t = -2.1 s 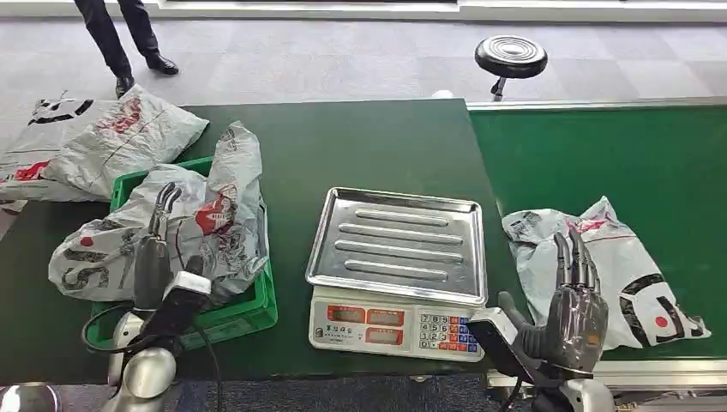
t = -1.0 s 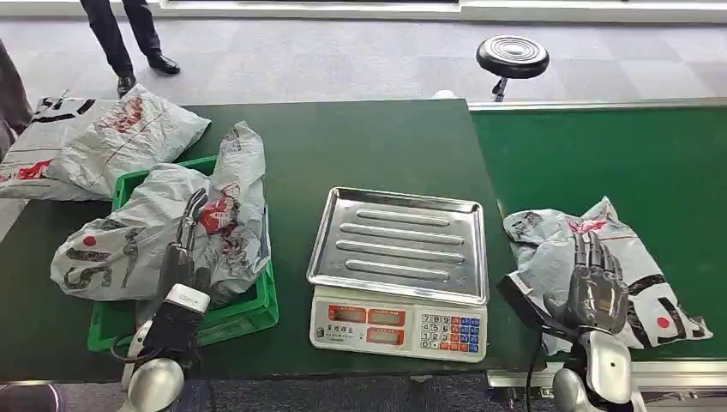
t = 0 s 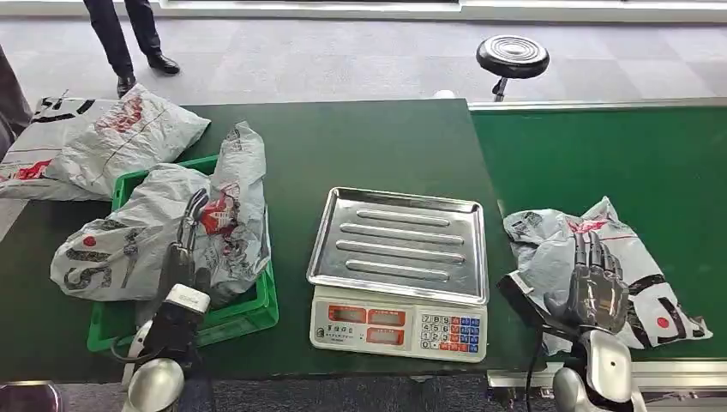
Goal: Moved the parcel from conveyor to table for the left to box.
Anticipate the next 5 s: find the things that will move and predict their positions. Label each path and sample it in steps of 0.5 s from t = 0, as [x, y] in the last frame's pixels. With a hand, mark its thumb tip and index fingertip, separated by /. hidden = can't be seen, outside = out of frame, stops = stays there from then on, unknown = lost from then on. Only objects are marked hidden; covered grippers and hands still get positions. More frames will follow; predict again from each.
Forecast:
white plastic parcel: [598, 278] [600, 277] [601, 277] [600, 277] [592, 277] [585, 277] [582, 279] [579, 281] [580, 274] [596, 233] [590, 213]
left robot hand: [204, 270]/[207, 196] [212, 291]/[199, 206] [215, 299]/[196, 211] [215, 299]/[201, 211] [217, 296]/[206, 210] [217, 294]/[208, 209] [216, 294]/[207, 209] [215, 294]/[206, 209] [213, 296]/[202, 210] [204, 305]/[187, 215] [202, 307]/[182, 215]
right robot hand: [546, 297]/[577, 234] [553, 308]/[596, 260] [556, 313]/[603, 272] [554, 318]/[596, 280] [546, 314]/[580, 282] [538, 310]/[565, 287] [536, 309]/[558, 291] [535, 308]/[556, 290] [538, 300]/[560, 280] [561, 263]/[589, 237] [561, 245]/[590, 216]

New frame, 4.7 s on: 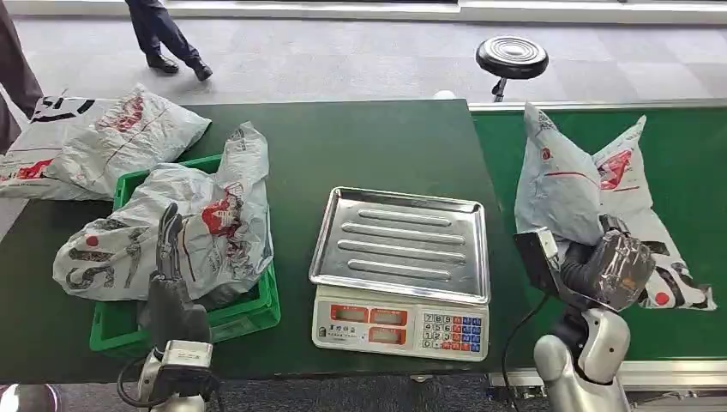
white plastic parcel: [602, 216] [582, 211] [561, 205] [435, 192] [428, 199] [417, 208] [413, 210] [409, 211] stops
left robot hand: [201, 308]/[181, 216] [202, 306]/[182, 214] [203, 304]/[184, 212] [215, 291]/[199, 198] [219, 292]/[203, 200] [219, 295]/[206, 203] [217, 295]/[203, 203] [215, 295]/[201, 203] [239, 300]/[221, 204] [279, 308]/[256, 207] [362, 283]/[361, 197]
right robot hand: [570, 248]/[601, 220] [554, 244]/[583, 213] [538, 239]/[565, 207] [438, 230]/[456, 196] [423, 237]/[435, 206] [402, 250]/[410, 220] [398, 251]/[405, 216] [395, 252]/[400, 213] [396, 249]/[416, 199] [402, 243]/[446, 177] [408, 246]/[457, 173]

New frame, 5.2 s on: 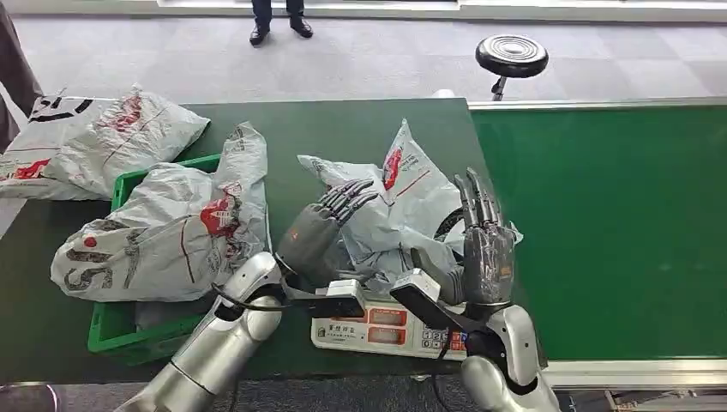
white plastic parcel: [407, 214] [409, 215] [417, 218] [420, 220] [409, 215] [390, 168] [342, 130] [266, 124] [230, 129] [191, 119] [156, 108]
crumpled white parcel with black lettering: [145, 237] [145, 237] [145, 237] [145, 237] [145, 237] [145, 237] [145, 237] [132, 236] [124, 237] [119, 234] [116, 232]
left robot hand: [374, 273]/[377, 195] [389, 271]/[416, 206] [401, 276]/[421, 232] [407, 279]/[419, 253] [404, 267]/[416, 246] [390, 222]/[411, 200] [354, 184]/[374, 162] [291, 164]/[304, 141] [257, 164]/[269, 141] [225, 154]/[237, 131] [198, 142]/[209, 120]
right robot hand: [415, 249]/[458, 176] [423, 267]/[463, 195] [423, 275]/[466, 201] [422, 280]/[466, 205] [421, 281]/[466, 205] [417, 280]/[470, 209] [423, 279]/[471, 209] [431, 286]/[472, 217] [436, 290]/[476, 224] [437, 293]/[478, 227] [438, 296]/[478, 229]

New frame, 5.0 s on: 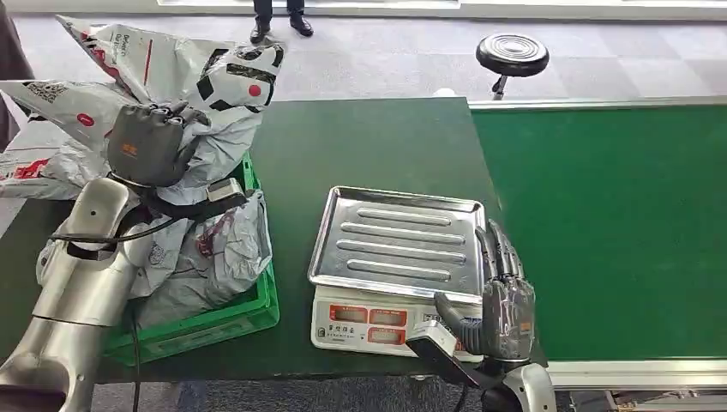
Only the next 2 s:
white plastic parcel: [156, 108] [116, 105] [96, 184] [95, 224] [100, 230]
crumpled white parcel with black lettering: [116, 232] [104, 236] [118, 255] [121, 268] [120, 271]
left robot hand: [198, 142]/[209, 120] [157, 142]/[166, 118] [149, 224]/[154, 200] [154, 263]/[157, 241] [160, 267]/[162, 247]

